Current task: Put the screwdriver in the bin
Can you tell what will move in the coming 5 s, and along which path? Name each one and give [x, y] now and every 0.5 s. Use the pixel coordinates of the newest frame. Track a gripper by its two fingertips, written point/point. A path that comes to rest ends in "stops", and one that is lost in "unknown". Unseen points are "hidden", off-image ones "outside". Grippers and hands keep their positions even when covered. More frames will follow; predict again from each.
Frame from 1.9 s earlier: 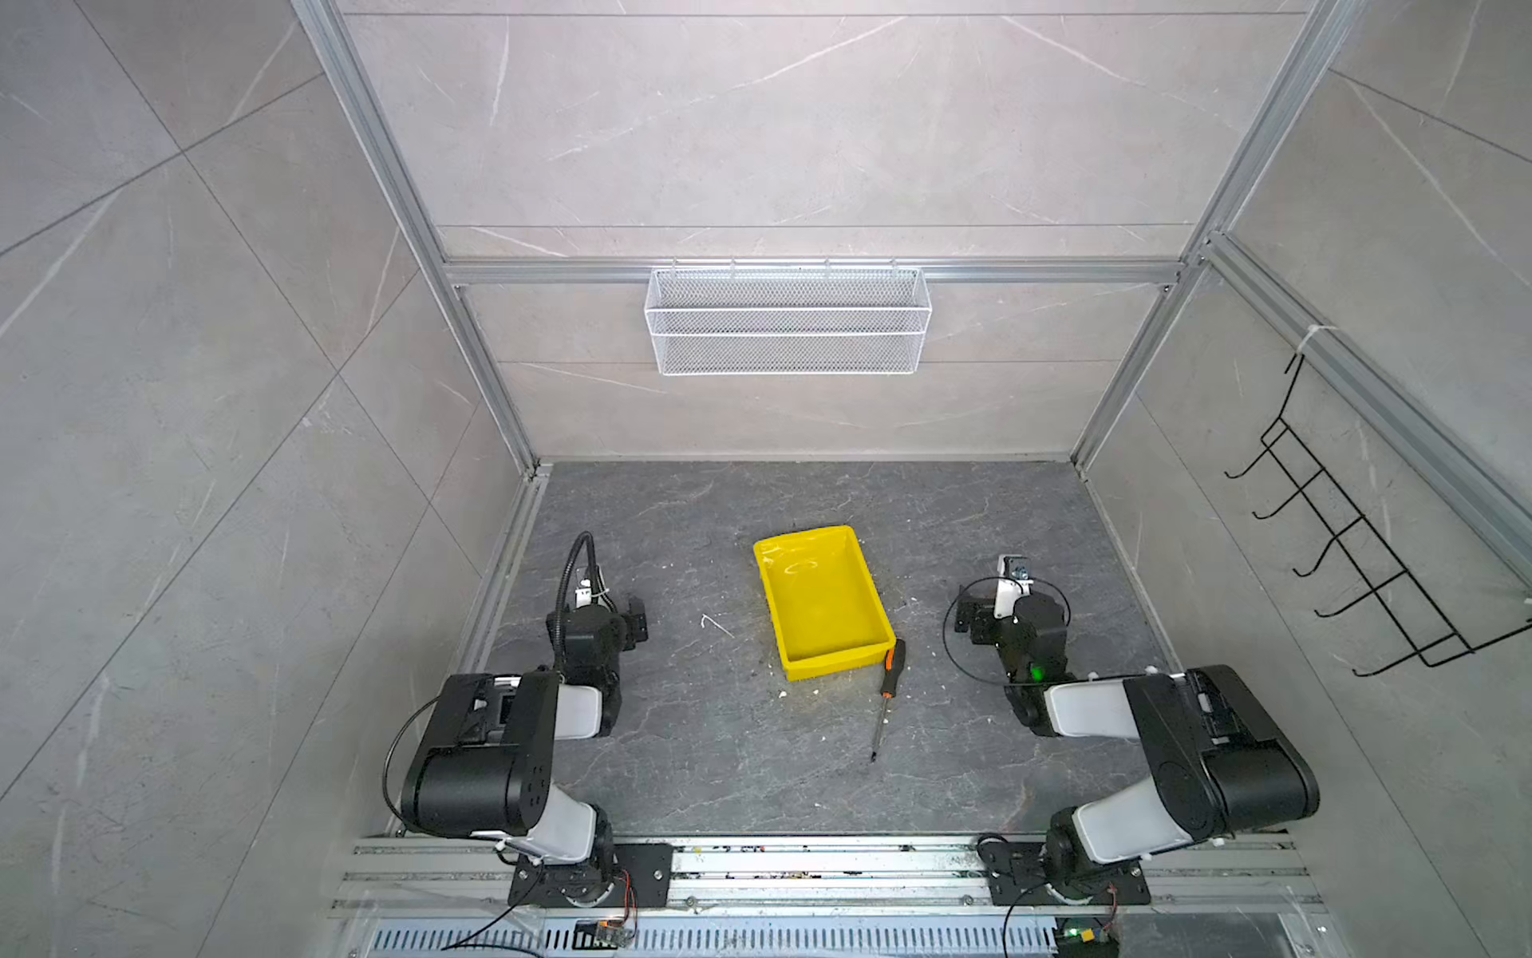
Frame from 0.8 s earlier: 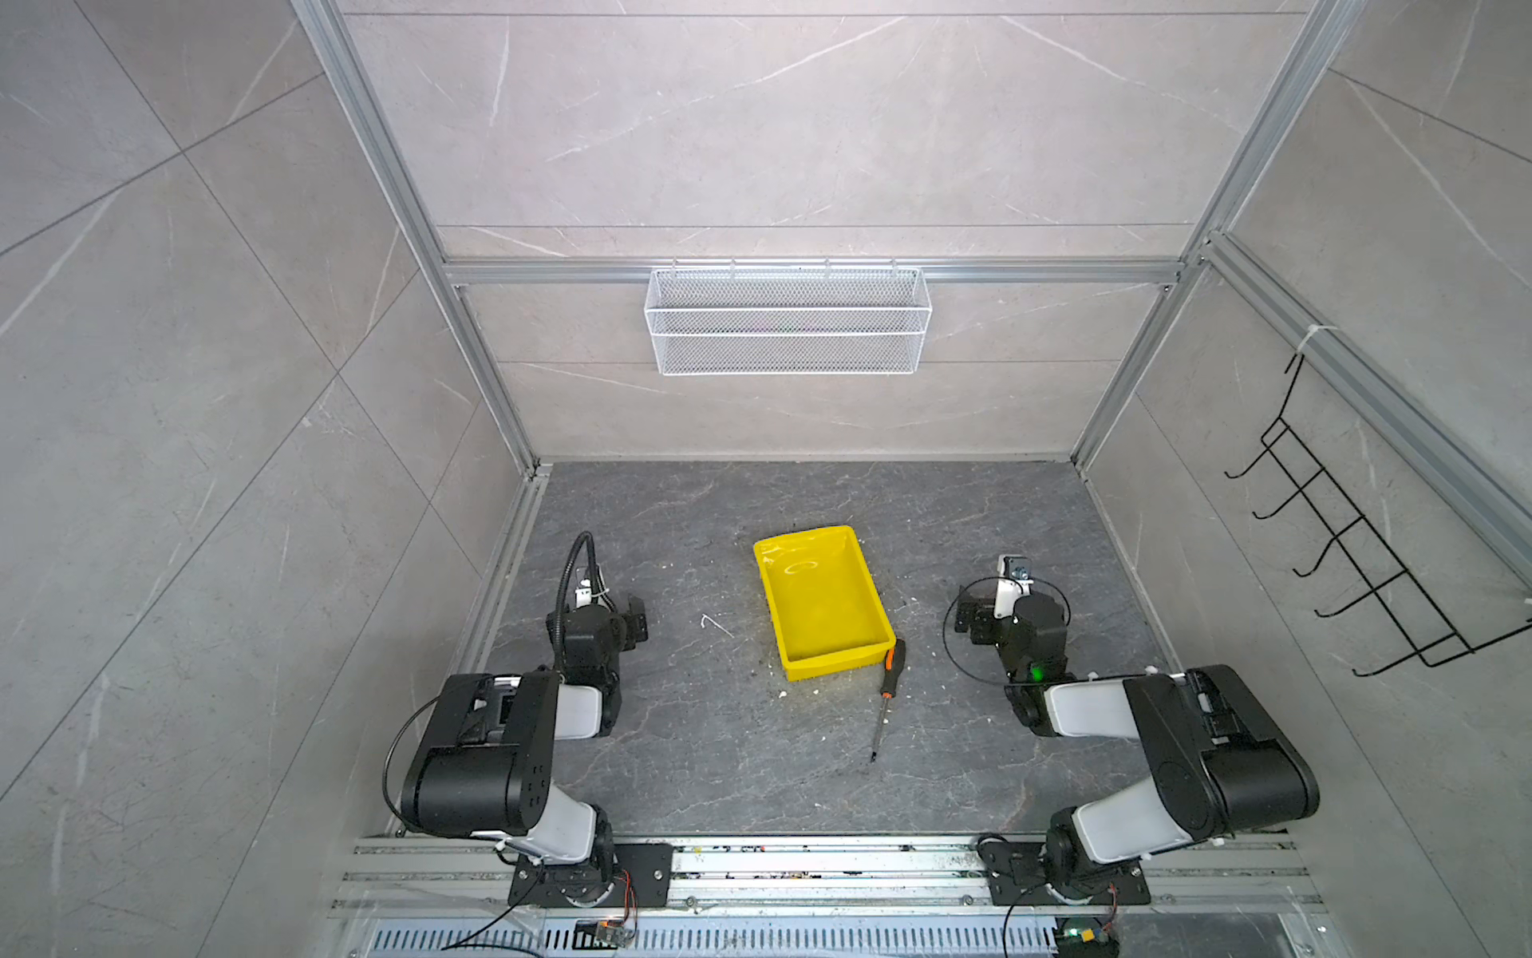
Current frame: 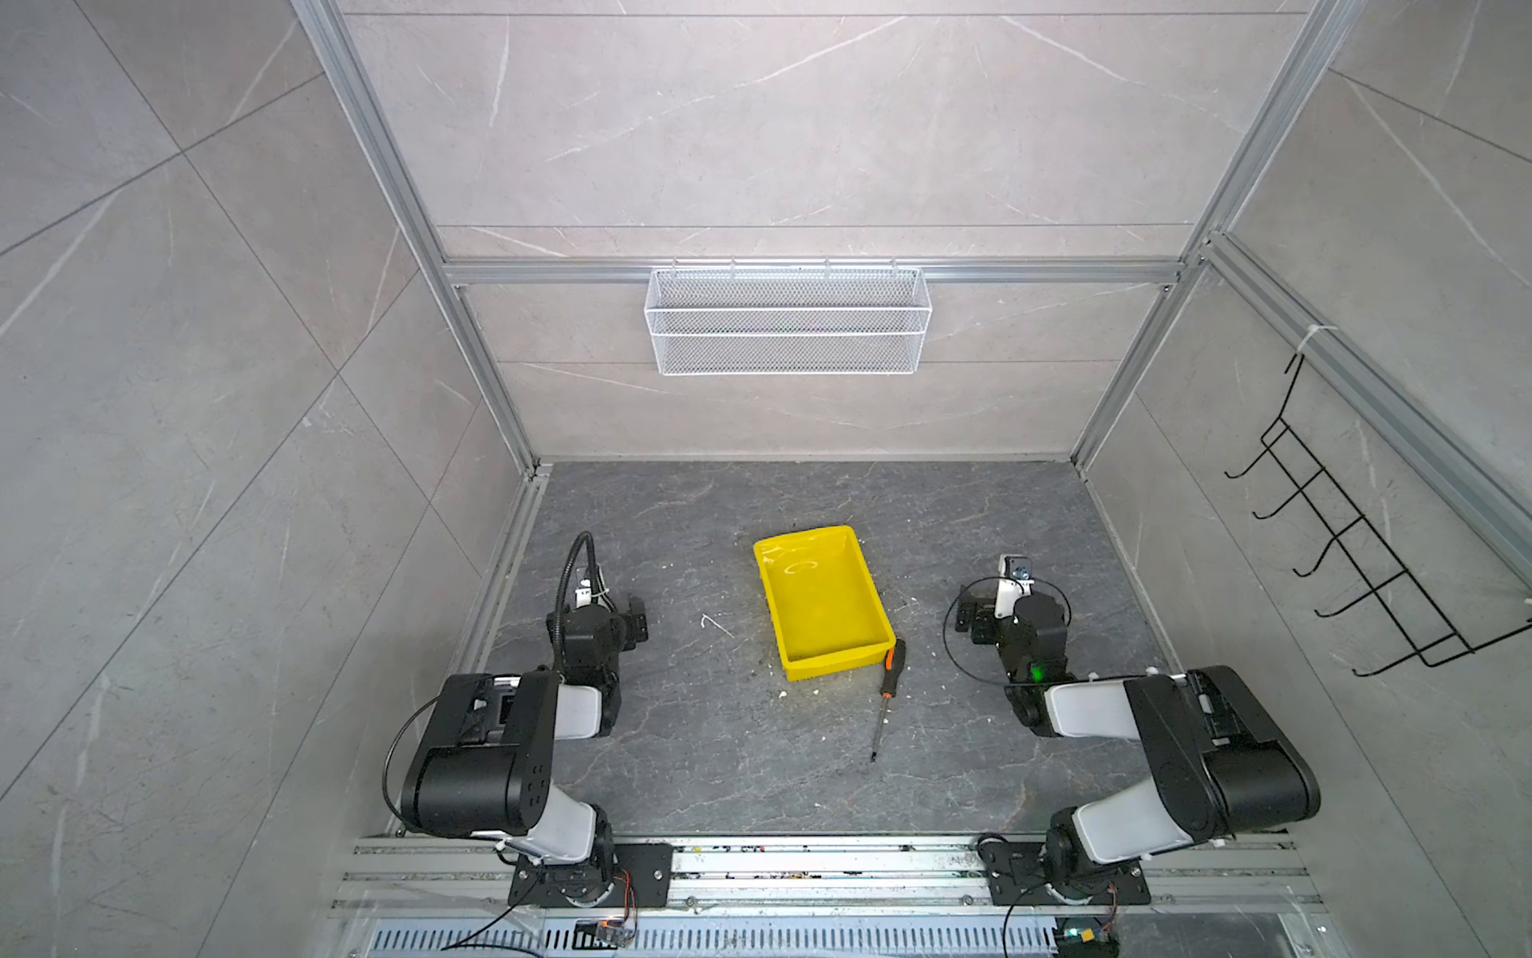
black and orange screwdriver: [888, 690] [888, 690] [888, 690] [888, 690] [888, 690] [888, 690] [888, 690] [896, 694] [913, 702] [909, 662] [862, 614]
left gripper: [555, 618]/[637, 608] [623, 569]/[658, 559] [656, 630]/[677, 640] [651, 633]/[672, 654] stops
right gripper: [962, 608]/[1044, 611] [1019, 578]/[1059, 552] [982, 656]/[1001, 624] [918, 681]/[930, 643] [887, 690]/[899, 654] [884, 684]/[901, 660] [885, 675]/[903, 667] [892, 673]/[910, 673] [907, 677]/[926, 679] [900, 637]/[919, 639] [851, 596]/[870, 597]

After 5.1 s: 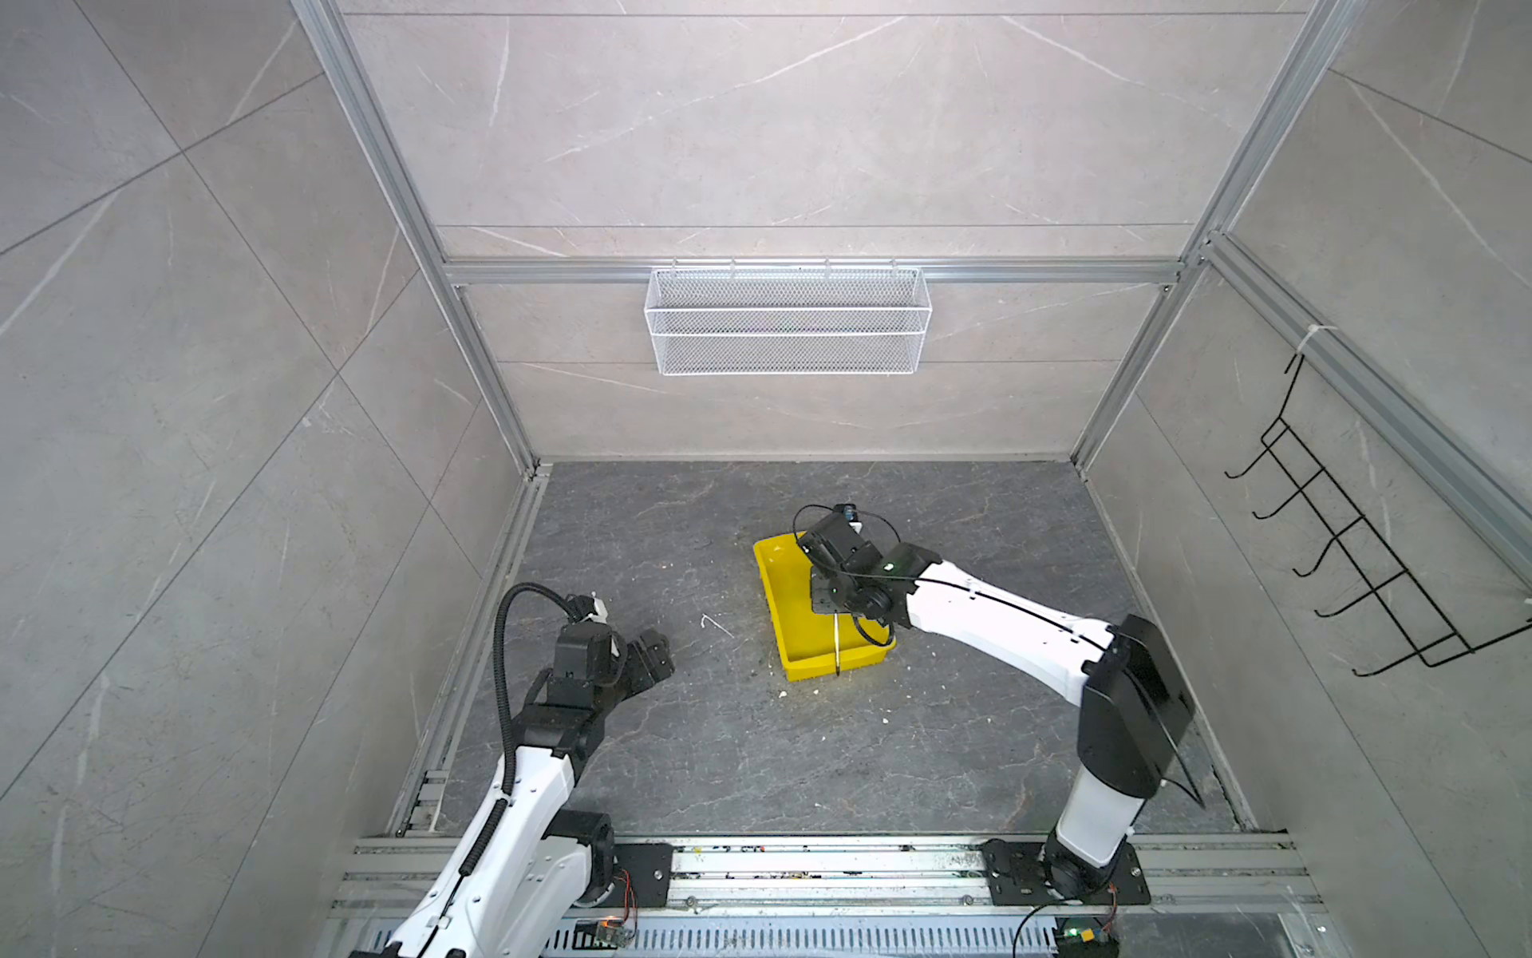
black and orange screwdriver: [835, 604] [809, 592] [797, 580] [797, 599] stops
right gripper: [823, 589]/[843, 589] [797, 580]/[816, 577] [783, 572]/[804, 568] [809, 575]/[812, 541] [920, 634]/[927, 597] [962, 617]/[1044, 611] [954, 609]/[1042, 614] [937, 622]/[1018, 619] [928, 609]/[1002, 607] [948, 607]/[1029, 607] [959, 616]/[1041, 615]

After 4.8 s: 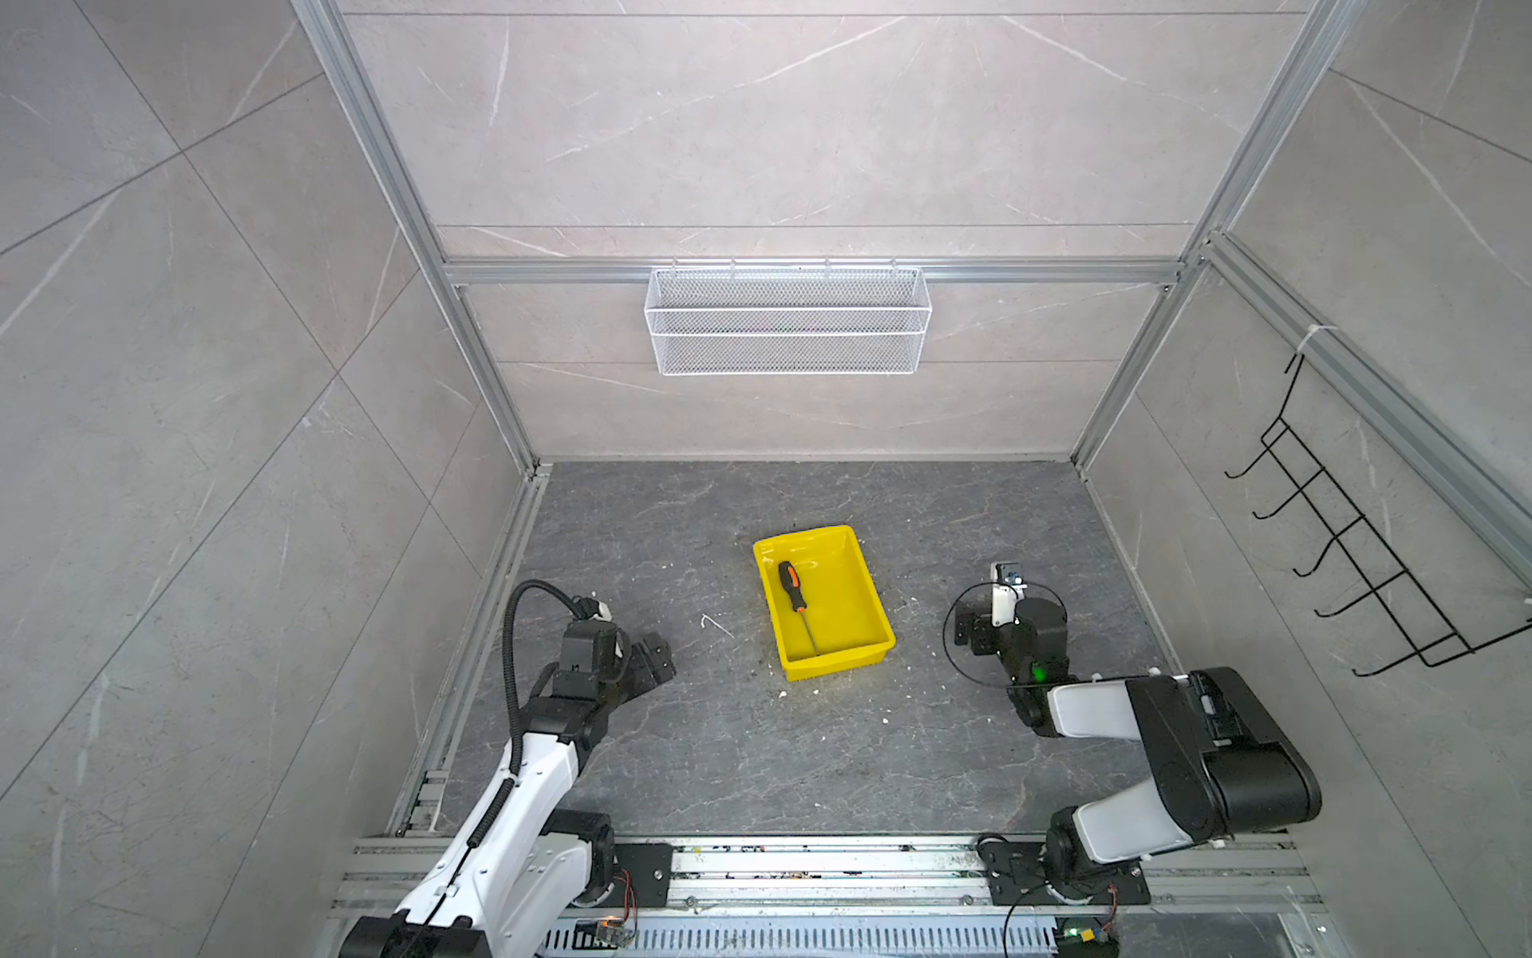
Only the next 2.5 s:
left gripper: [651, 635]/[673, 666] [640, 593]/[663, 624] [607, 598]/[655, 612] [568, 619]/[647, 611] [559, 619]/[641, 609] [555, 618]/[637, 608]

